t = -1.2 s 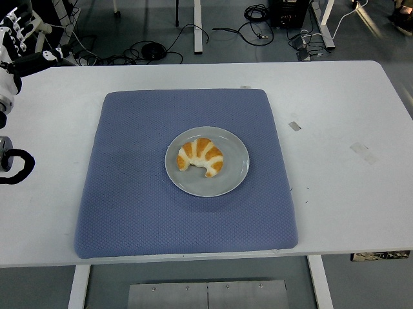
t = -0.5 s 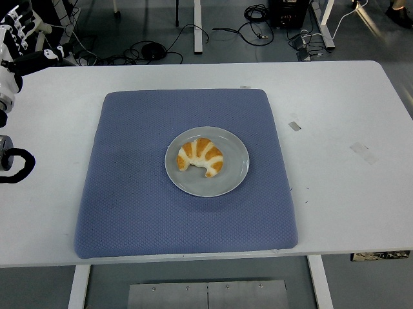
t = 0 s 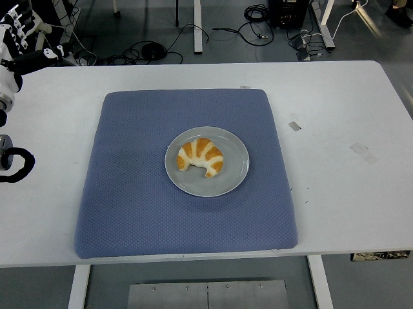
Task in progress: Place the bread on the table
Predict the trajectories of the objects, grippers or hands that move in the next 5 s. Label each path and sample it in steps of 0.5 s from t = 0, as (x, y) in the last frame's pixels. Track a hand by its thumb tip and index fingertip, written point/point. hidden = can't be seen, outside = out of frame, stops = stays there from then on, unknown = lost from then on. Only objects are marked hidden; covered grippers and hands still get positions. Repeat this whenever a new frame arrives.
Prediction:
five-fingered robot hand: (70, 48)/(30, 5) (72, 47)/(32, 4) (80, 49)/(42, 5) (116, 70)/(89, 16) (161, 100)/(151, 38) (181, 131)/(188, 73) (186, 150)/(203, 96) (192, 163)/(214, 113) (195, 168)/(219, 123) (196, 170)/(218, 133) (198, 168)/(213, 146)

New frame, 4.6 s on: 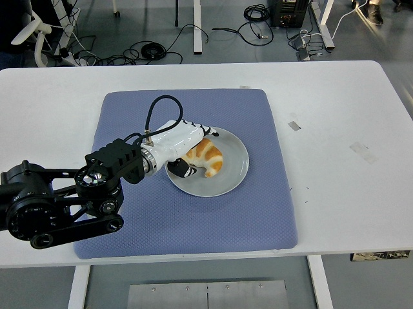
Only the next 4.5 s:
croissant bread: (200, 156) (200, 160) (199, 159) (193, 145) (167, 123) (125, 122) (110, 122) (123, 126) (124, 132) (123, 133)
five-fingered robot hand: (196, 171)/(218, 135) (198, 168)/(212, 148) (197, 167)/(211, 148) (192, 152)/(205, 134) (166, 130)/(178, 111) (125, 130)/(135, 111) (111, 130)/(119, 111) (123, 135)/(133, 111) (122, 139)/(134, 106) (132, 105)/(135, 69)

